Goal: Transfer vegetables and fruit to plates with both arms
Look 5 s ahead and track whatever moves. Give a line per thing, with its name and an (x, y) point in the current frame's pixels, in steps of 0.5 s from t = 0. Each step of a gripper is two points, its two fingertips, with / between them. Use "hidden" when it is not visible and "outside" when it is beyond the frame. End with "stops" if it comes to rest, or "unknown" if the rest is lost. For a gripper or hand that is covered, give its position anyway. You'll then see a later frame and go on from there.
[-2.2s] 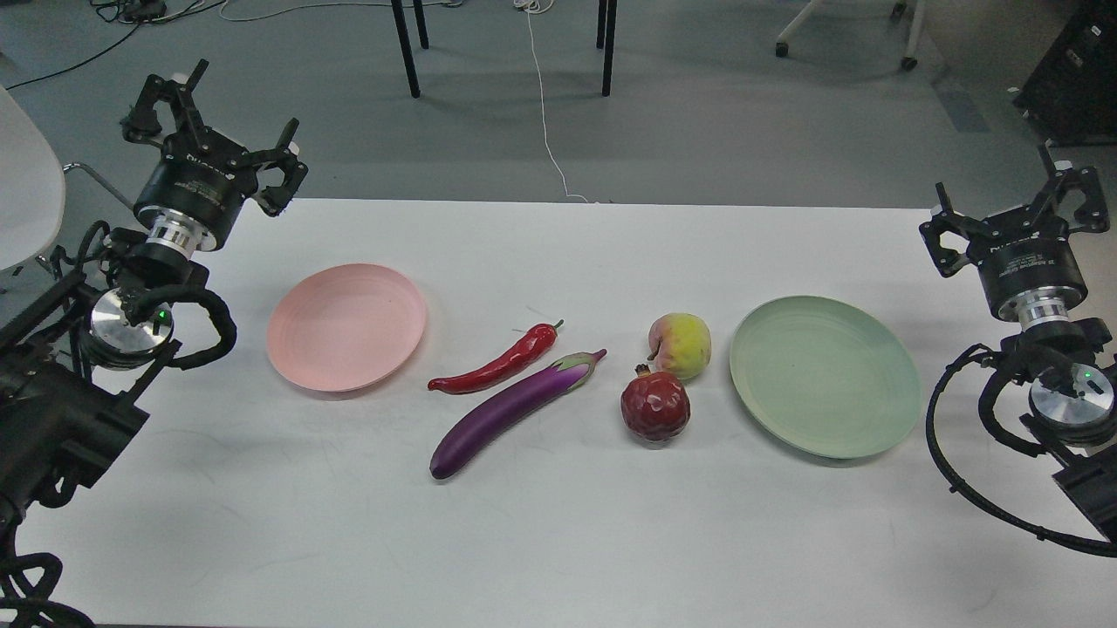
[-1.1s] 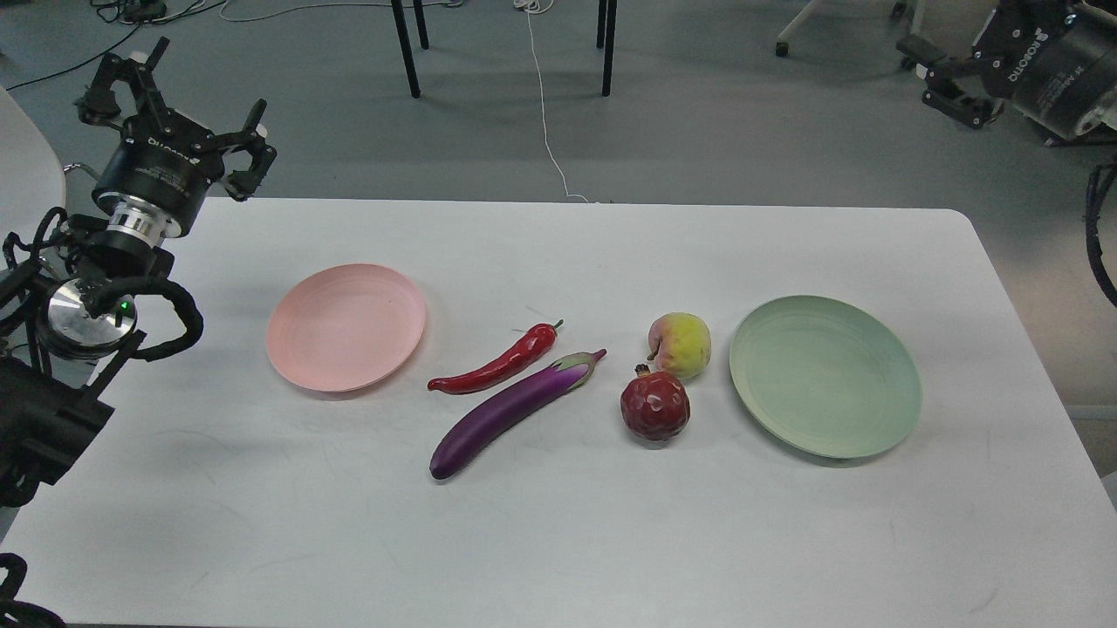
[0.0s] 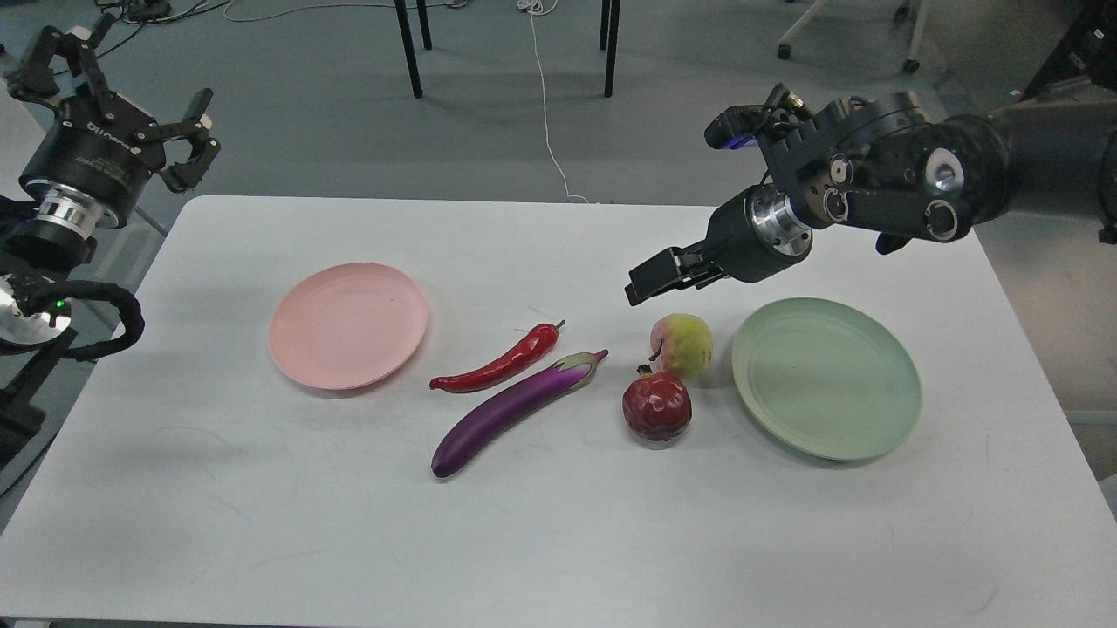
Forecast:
yellow-green peach: (679, 345) (679, 345) (679, 346) (681, 348) (682, 328) (716, 307) (793, 331) (817, 364) stops
dark red pomegranate: (654, 405) (654, 405) (654, 405) (654, 405) (654, 405) (654, 405) (654, 405) (654, 405) (654, 408) (652, 412) (671, 377)
robot's left gripper: (113, 22)/(206, 88) outside/(185, 70) outside/(193, 64) outside/(190, 69) (96, 5)/(193, 74) (94, 3)/(191, 73) (100, 7)/(197, 76) (99, 6)/(195, 75) (95, 5)/(191, 75) (91, 9)/(186, 79) (84, 17)/(179, 87)
robot's right gripper: (634, 289)/(695, 278) (625, 301)/(687, 282) (639, 321)/(699, 298) (655, 332)/(713, 310) (662, 343)/(700, 328) (679, 303)/(719, 288) (797, 329)/(843, 319) (776, 327)/(837, 314) (636, 374)/(692, 354) (622, 405)/(675, 382) (630, 405)/(665, 387)

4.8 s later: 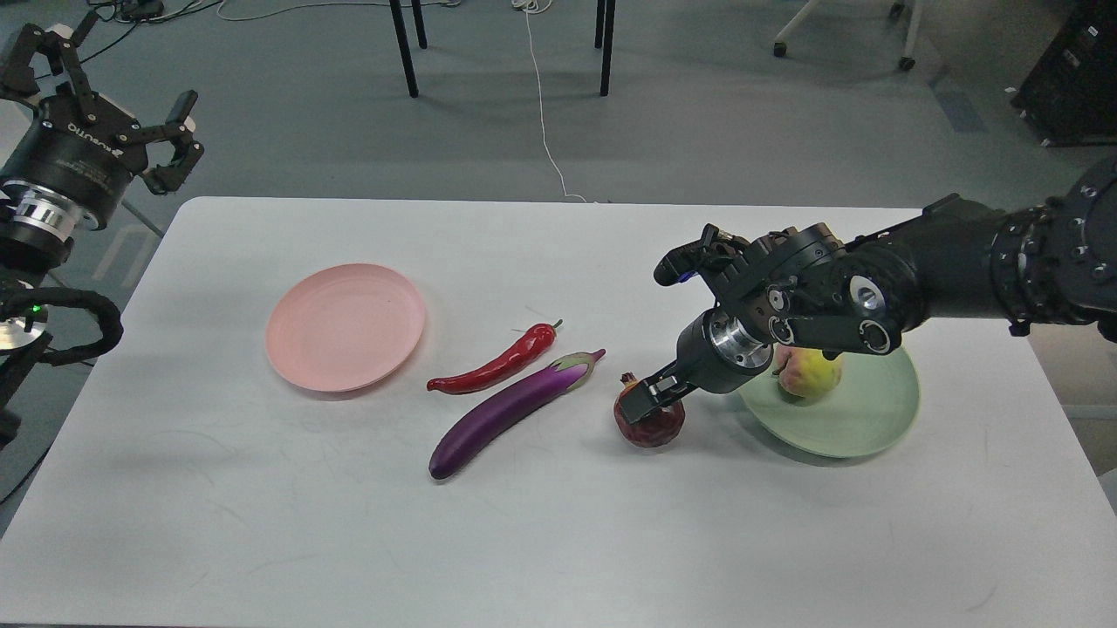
dark red pomegranate: (649, 413) (709, 312) (779, 318) (821, 342) (863, 366) stops
robot's left gripper: (89, 18)/(183, 88) (85, 17)/(180, 87) (85, 16)/(180, 86) (81, 16)/(176, 86) (95, 13)/(188, 86) (316, 59)/(322, 127) (506, 272)/(457, 250) (540, 402)/(513, 363) (542, 424)/(526, 402) (531, 412)/(519, 396) (516, 394)/(515, 392)
robot's right gripper: (630, 411)/(665, 394) (672, 316)/(710, 305) (842, 299)/(884, 294) (848, 350)/(905, 346) (837, 274)/(898, 281) (836, 102)/(849, 162) (909, 98)/(854, 170) (978, 144)/(899, 198) (975, 143)/(896, 198) (973, 137)/(894, 191) (984, 129)/(903, 183)

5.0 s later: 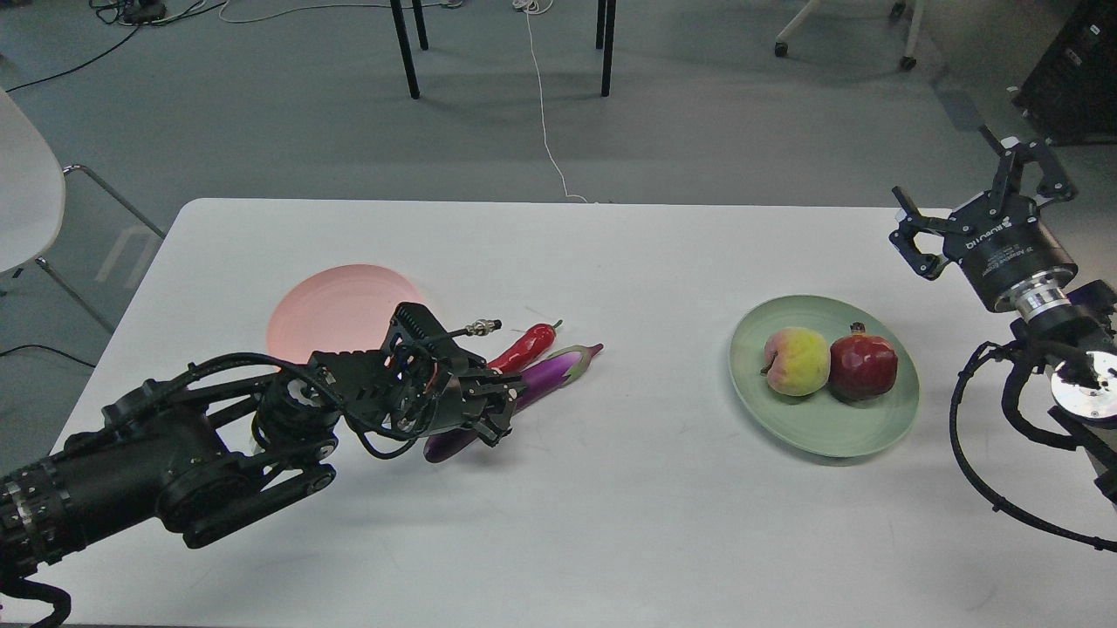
purple eggplant: (508, 399) (508, 382) (414, 350) (353, 334) (339, 326) stops
red chili pepper: (503, 365) (503, 365) (503, 365) (503, 365) (503, 365) (503, 365) (504, 365) (509, 366) (448, 306) (382, 339) (368, 347)
robot's left gripper: (516, 394)/(515, 392) (522, 371)/(522, 371) (389, 289)/(387, 288) (378, 331)/(339, 306) (439, 245)/(382, 220) (569, 332)/(526, 285) (541, 351)/(515, 323) (527, 367)/(523, 362) (446, 292)/(440, 285) (399, 335)/(372, 309) (423, 267)/(365, 233)
robot's right gripper: (984, 129)/(903, 183) (998, 123)/(915, 177) (995, 126)/(913, 180) (996, 124)/(913, 178) (998, 126)/(916, 180) (1011, 129)/(927, 184) (1010, 128)/(926, 182) stops

